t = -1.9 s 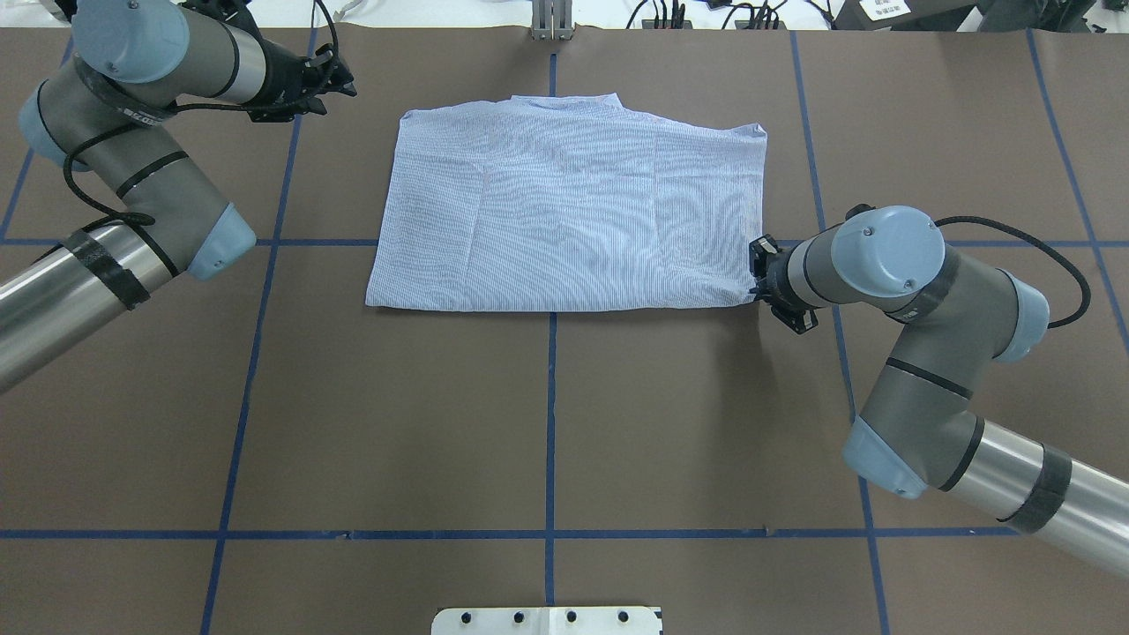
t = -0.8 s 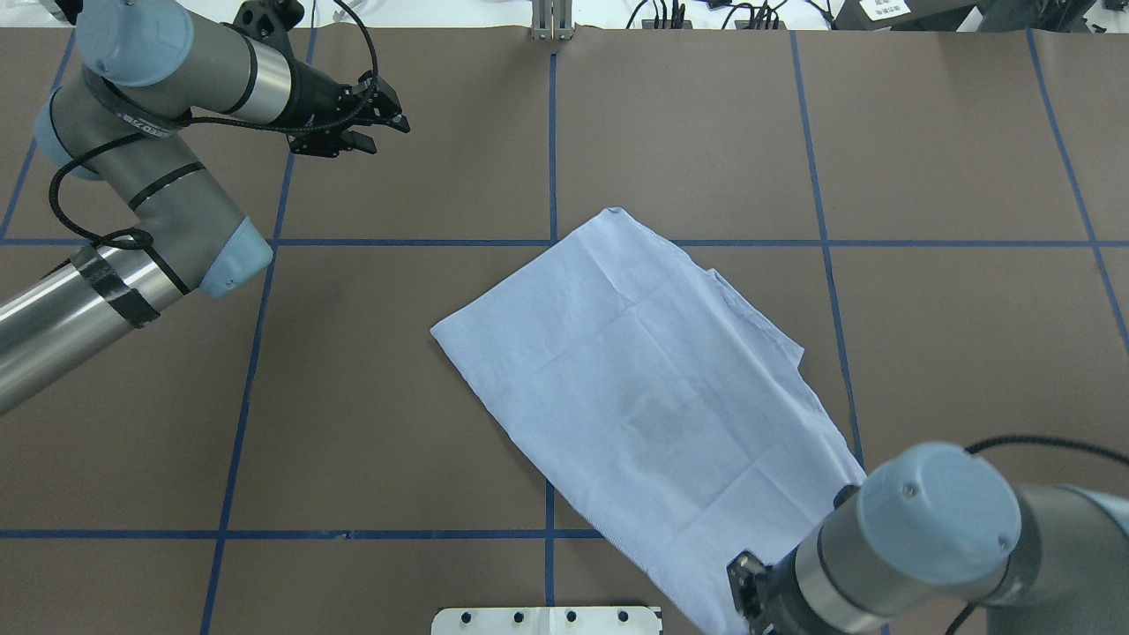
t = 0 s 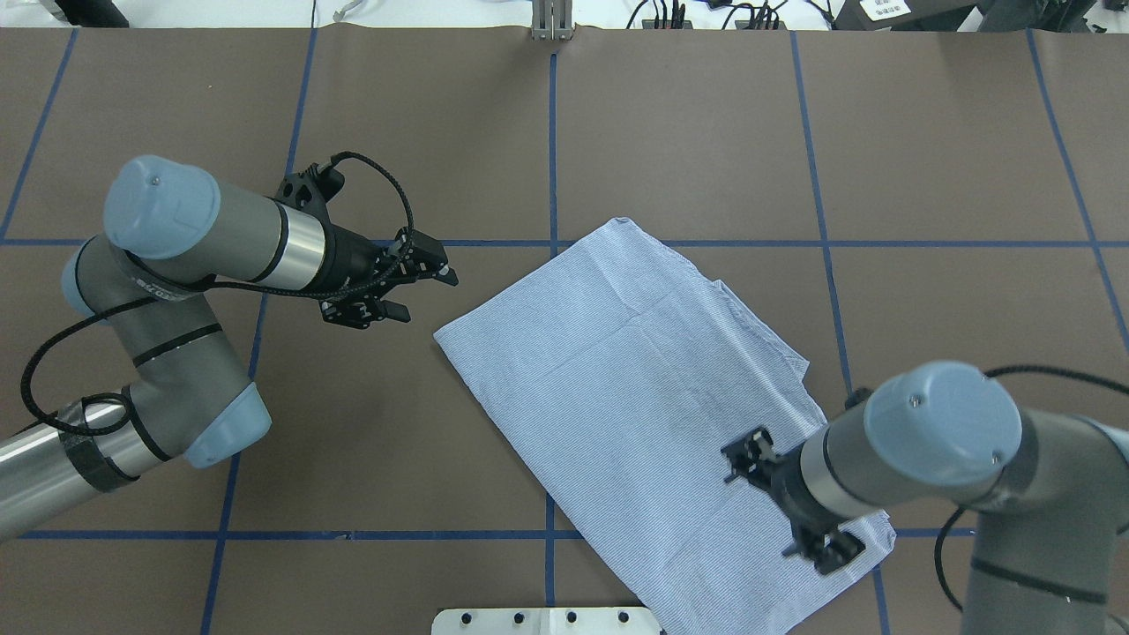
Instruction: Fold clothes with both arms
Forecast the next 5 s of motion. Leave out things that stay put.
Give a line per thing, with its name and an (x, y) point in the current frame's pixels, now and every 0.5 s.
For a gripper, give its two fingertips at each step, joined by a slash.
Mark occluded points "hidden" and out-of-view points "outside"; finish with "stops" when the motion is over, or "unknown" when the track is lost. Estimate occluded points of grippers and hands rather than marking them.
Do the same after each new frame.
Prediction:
light blue striped shirt: (663, 432) (663, 432) (663, 432) (663, 432) (663, 432) (663, 431) (634, 404) (592, 358) (571, 326) stops
robot's left gripper: (411, 311)/(454, 279) (423, 359)/(466, 329) (436, 359)/(470, 337) (441, 353)/(469, 335) (442, 349)/(467, 332) (443, 338)/(457, 329) (427, 275)/(427, 274) (442, 152)/(443, 151) (446, 112)/(467, 104) (431, 113)/(472, 94) (406, 141)/(446, 122)
robot's right gripper: (733, 485)/(786, 553) (756, 306)/(808, 361) (767, 264)/(820, 313) (767, 260)/(818, 307) (763, 256)/(813, 302) (753, 251)/(803, 297) (751, 249)/(800, 295) (747, 248)/(796, 295) (702, 271)/(752, 320) (653, 350)/(698, 403) (641, 414)/(682, 471)

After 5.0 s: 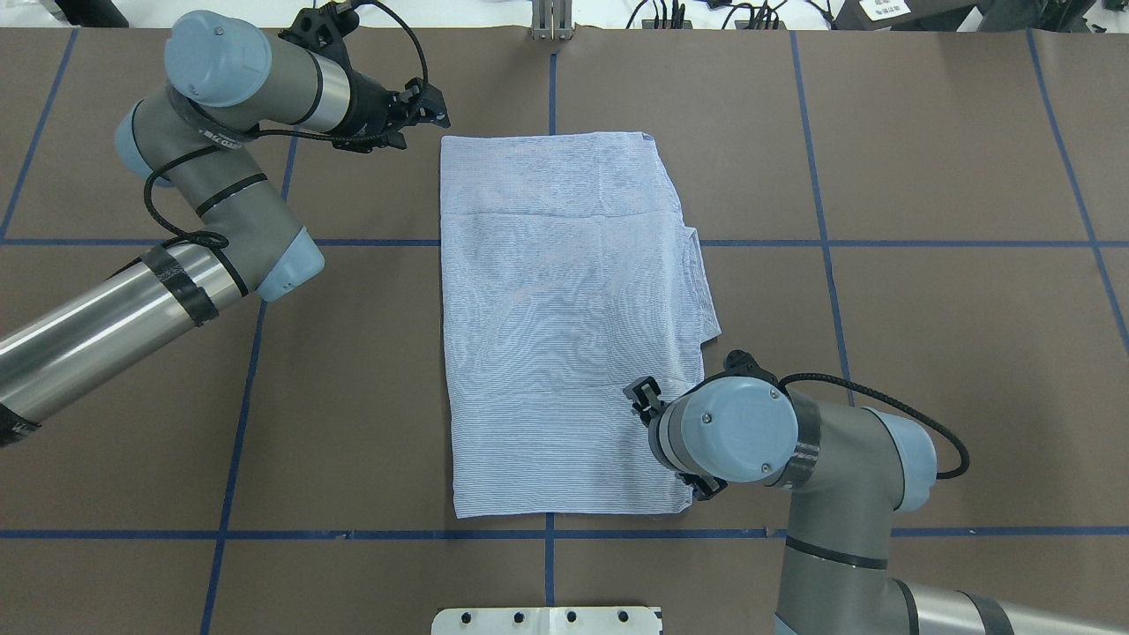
robot's left gripper: (406, 141)/(446, 122) (405, 145)/(444, 124) (408, 143)/(447, 122) (410, 142)/(449, 119) (410, 142)/(450, 120) (412, 143)/(451, 120) (415, 141)/(454, 118) (420, 148)/(459, 123) (413, 275)/(448, 245) (416, 426)/(449, 396) (438, 496)/(466, 472)
robot's right gripper: (641, 411)/(681, 468) (666, 444)/(706, 504) (658, 439)/(691, 502) (656, 451)/(689, 514) (661, 449)/(694, 510) (668, 454)/(694, 503) (676, 469)/(686, 487) (678, 475)/(679, 477) (679, 495)/(681, 497) stops

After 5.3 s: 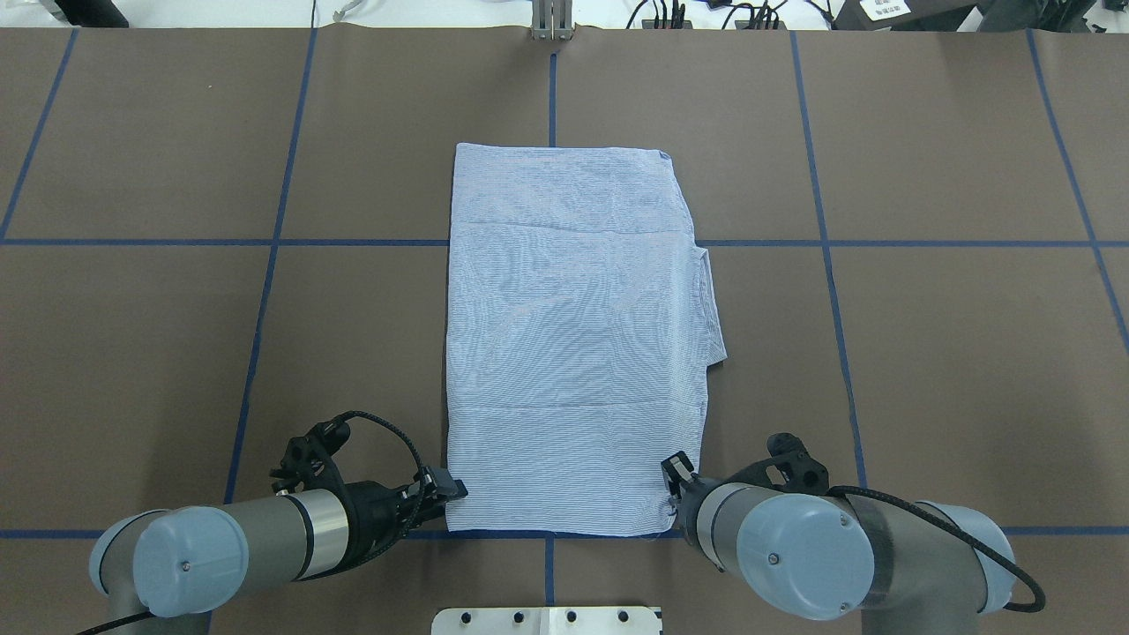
light blue striped shirt: (575, 340) (575, 340) (573, 345) (571, 317) (570, 276) (567, 260) (563, 237) (557, 213) (554, 203) stops
robot's left gripper: (442, 506)/(465, 486) (454, 509)/(459, 505) (461, 514)/(462, 514) (452, 440)/(453, 439) (460, 287)/(460, 286) (455, 230)/(455, 229) (459, 184)/(459, 184) (448, 157)/(448, 157) (421, 125)/(447, 103) (413, 101)/(446, 70) (385, 109)/(420, 83)
robot's right gripper: (678, 501)/(679, 502) (677, 500)/(678, 502) (680, 491)/(681, 493) (689, 411)/(690, 413) (686, 282)/(687, 284) (659, 205)/(660, 207) (644, 170)/(645, 171) (638, 151)/(645, 162) (645, 103)/(674, 143) (663, 80)/(701, 125) (742, 86)/(792, 121)

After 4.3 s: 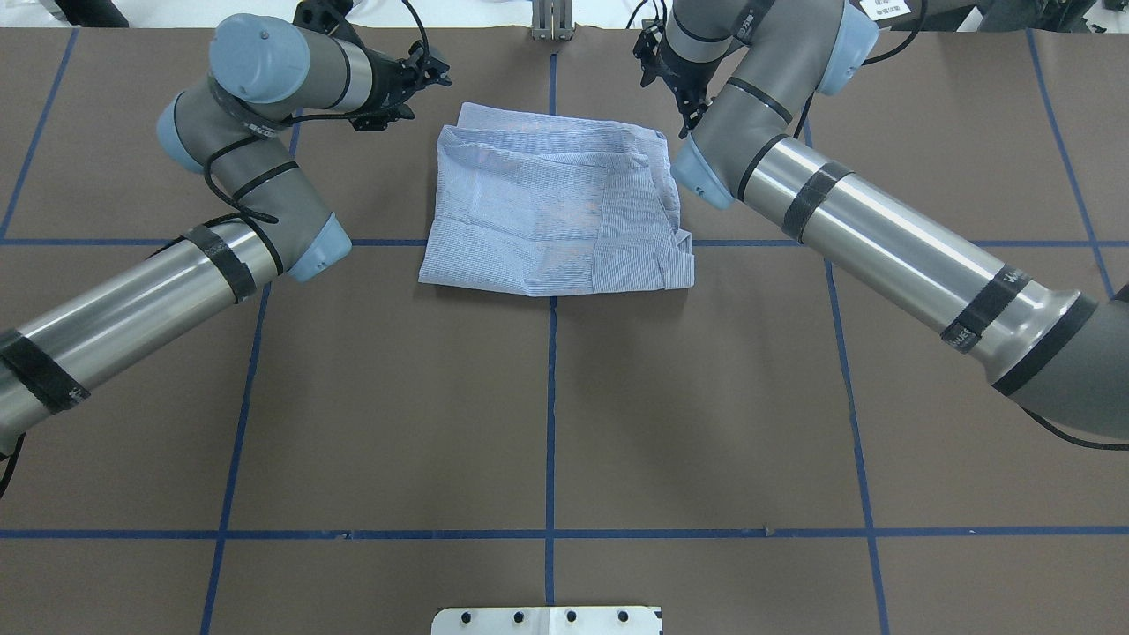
robot's left gripper: (412, 110)/(446, 80) (408, 99)/(441, 69) (330, 112)/(368, 94) (189, 101)/(238, 99) (18, 77)/(76, 94) outside outside outside outside outside outside
robot's right gripper: (650, 86)/(686, 133) (702, 83)/(747, 122) (810, 88)/(865, 117) (951, 96)/(1013, 114) (1113, 150)/outside outside outside outside outside outside outside

